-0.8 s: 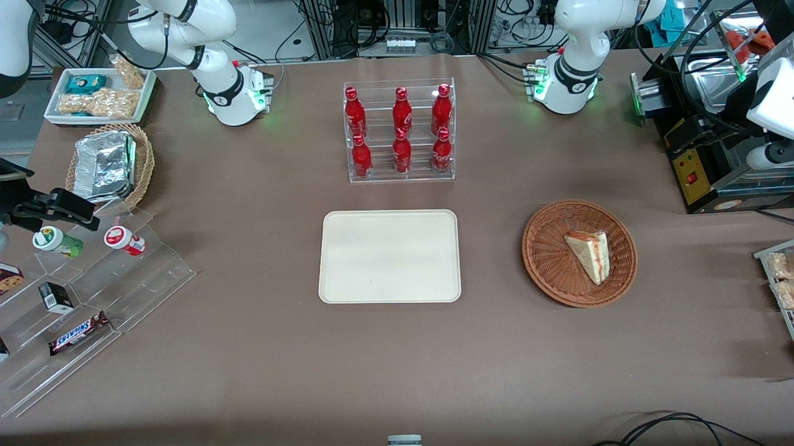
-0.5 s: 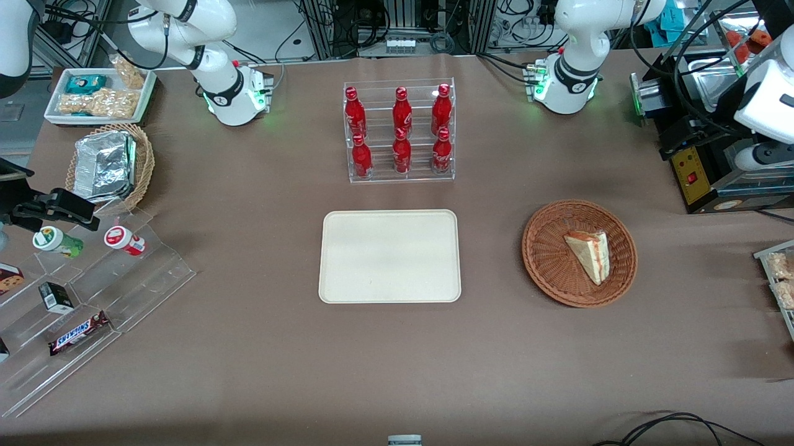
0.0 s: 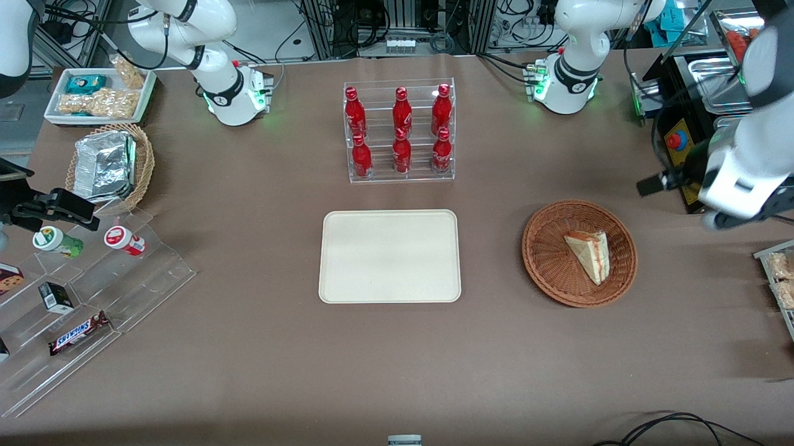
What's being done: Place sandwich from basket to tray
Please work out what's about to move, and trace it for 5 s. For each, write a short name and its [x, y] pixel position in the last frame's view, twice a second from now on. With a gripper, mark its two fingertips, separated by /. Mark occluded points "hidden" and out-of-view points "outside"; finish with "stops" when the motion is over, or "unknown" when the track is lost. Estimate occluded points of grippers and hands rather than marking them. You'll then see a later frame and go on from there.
triangular sandwich: [591, 254] [591, 254] [591, 254] [591, 254] [591, 254] [592, 256] [573, 257] [493, 252] [426, 255] [400, 261] hidden
gripper: [641, 191]/[685, 176] [604, 249]/[634, 227] [586, 262]/[610, 239] [585, 258]/[609, 235] [582, 260]/[605, 237] [584, 254]/[597, 241] [588, 255]/[595, 248] [498, 236]/[504, 234] [413, 239]/[419, 238] [397, 250]/[410, 247] [394, 266]/[425, 253]

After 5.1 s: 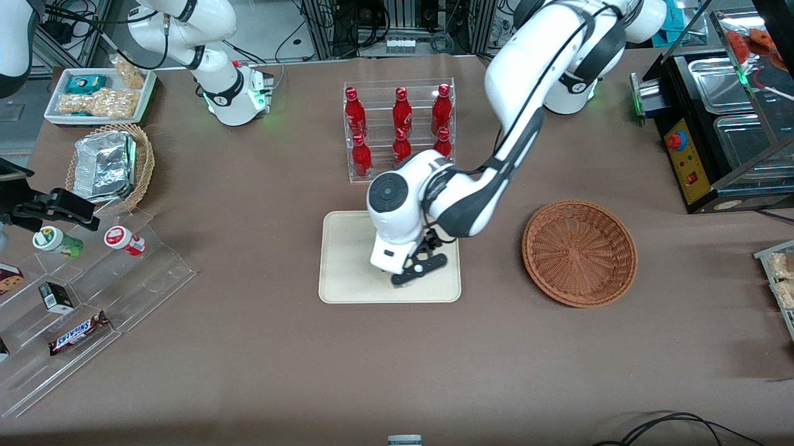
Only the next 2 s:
gripper: [397, 268]/[429, 254] [472, 253]/[512, 236] [609, 225]/[655, 213] [684, 191]/[734, 185] [685, 150]/[737, 138]

